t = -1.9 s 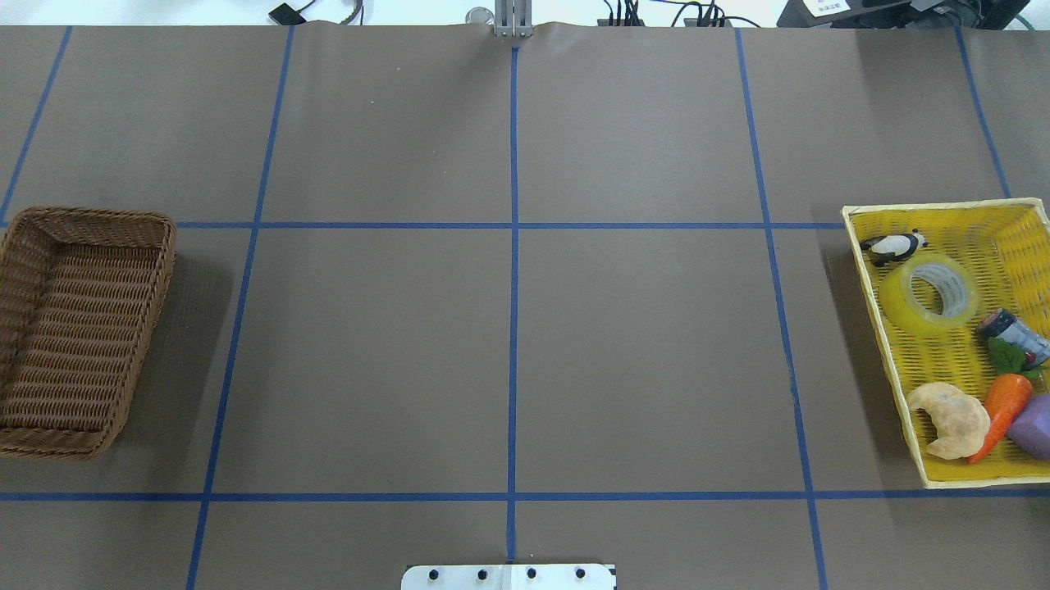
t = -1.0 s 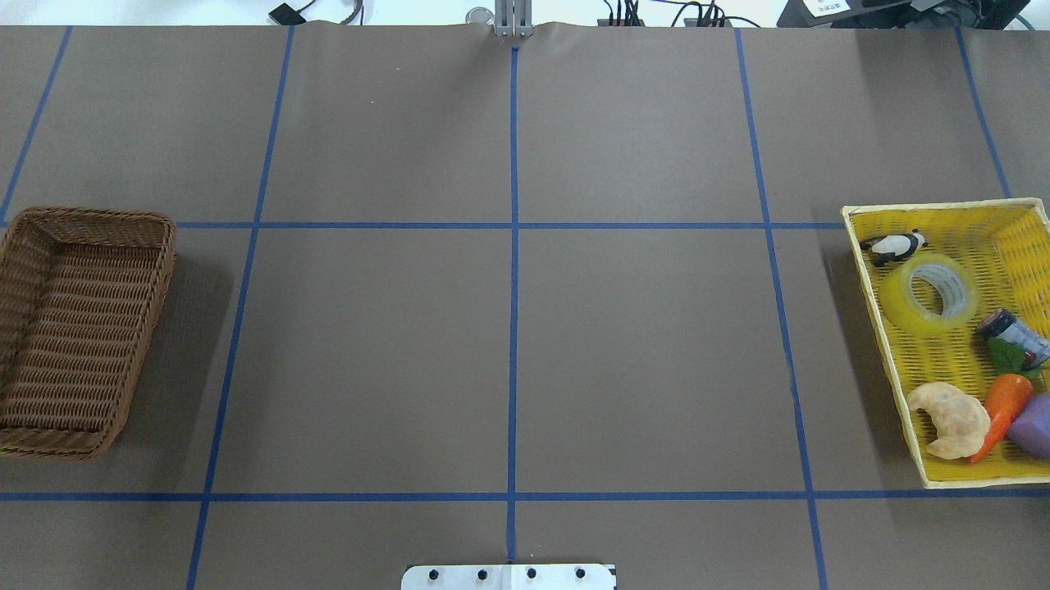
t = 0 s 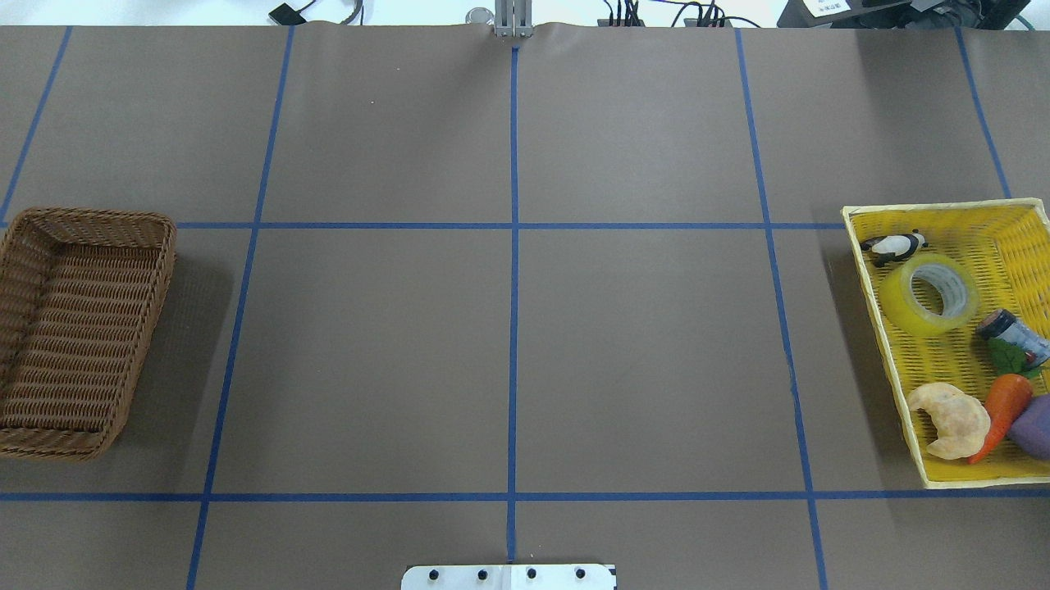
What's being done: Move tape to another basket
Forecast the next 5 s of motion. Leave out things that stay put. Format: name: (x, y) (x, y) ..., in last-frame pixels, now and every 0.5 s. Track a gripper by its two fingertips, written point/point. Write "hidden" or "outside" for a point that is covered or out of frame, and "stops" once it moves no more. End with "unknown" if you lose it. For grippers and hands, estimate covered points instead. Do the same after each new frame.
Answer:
yellow tape roll: (930, 293) (930, 293) (930, 293) (930, 293) (934, 280) (942, 256) (949, 233) (900, 175) (816, 127) (705, 137) (593, 146)
robot's left gripper: outside outside outside outside outside outside outside outside outside outside (116, 97)/(156, 110)
robot's right gripper: outside (975, 226)/(1028, 200) (950, 256)/(999, 231) (946, 276)/(988, 253) (945, 292)/(976, 272) (950, 289)/(960, 282) (964, 239)/(975, 232) (940, 163)/(951, 158) (842, 117)/(855, 114) (743, 114)/(757, 114) (618, 147)/(633, 148)

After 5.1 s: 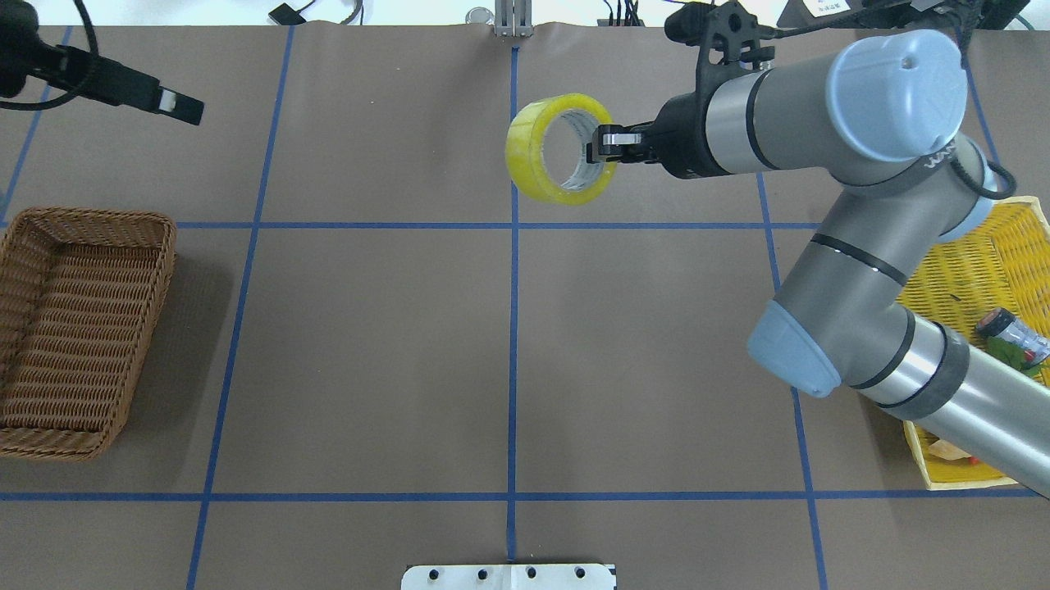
yellow tape roll: (561, 149) (488, 133) (467, 139) (455, 149) (443, 159) (433, 160) (431, 159) (427, 159) (419, 152) (360, 147) (274, 157)
robot's left gripper: (166, 106)/(204, 118) (269, 105)/(310, 107) (298, 110)/(344, 106) (339, 127)/(381, 121) (369, 133)/(411, 124) (390, 150)/(429, 144) (404, 153)/(429, 150) (401, 153)/(426, 150) (392, 148)/(417, 142) (347, 147)/(368, 131) (243, 150)/(260, 128)
robot's right gripper: (591, 153)/(606, 153) (514, 138)/(529, 139) (490, 148)/(506, 148) (478, 155)/(494, 155) (474, 161)/(489, 161) (465, 162)/(481, 163) (458, 163)/(482, 163) (439, 161)/(507, 163) (481, 136)/(547, 141) (599, 79)/(664, 87) (731, 44)/(795, 43)

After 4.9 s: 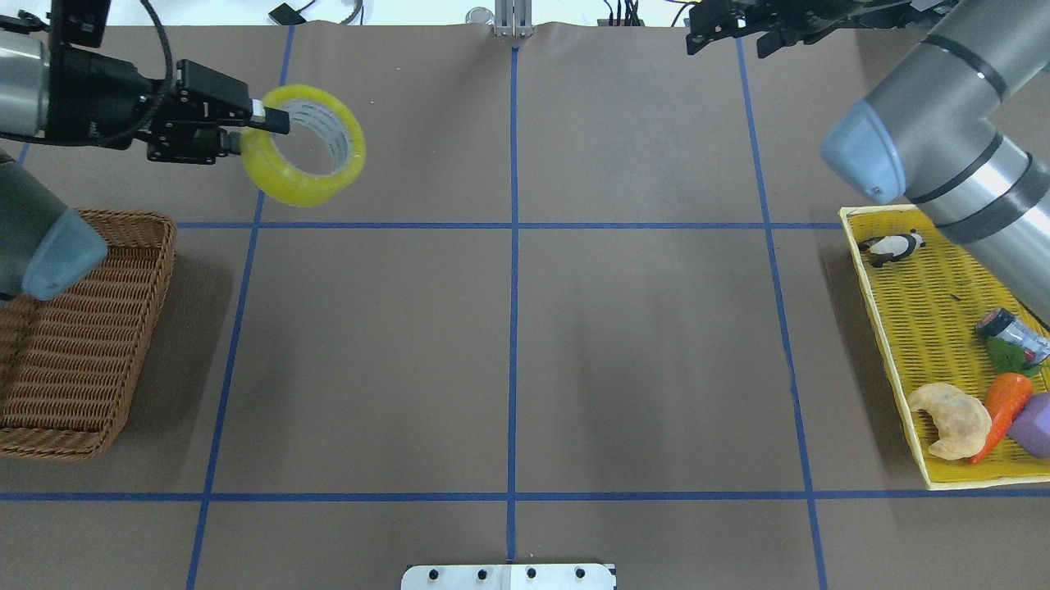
yellow tape roll: (304, 146) (200, 186) (97, 226) (25, 267) (7, 287) (7, 276) (76, 280) (101, 286) stops
robot's left gripper: (277, 150)/(295, 129) (156, 158)/(168, 136) (35, 225)/(44, 202) outside outside outside outside outside outside outside outside
robot's right gripper: (691, 49)/(755, 52) (833, 41)/(896, 33) (989, 60)/outside outside outside outside outside outside outside outside outside

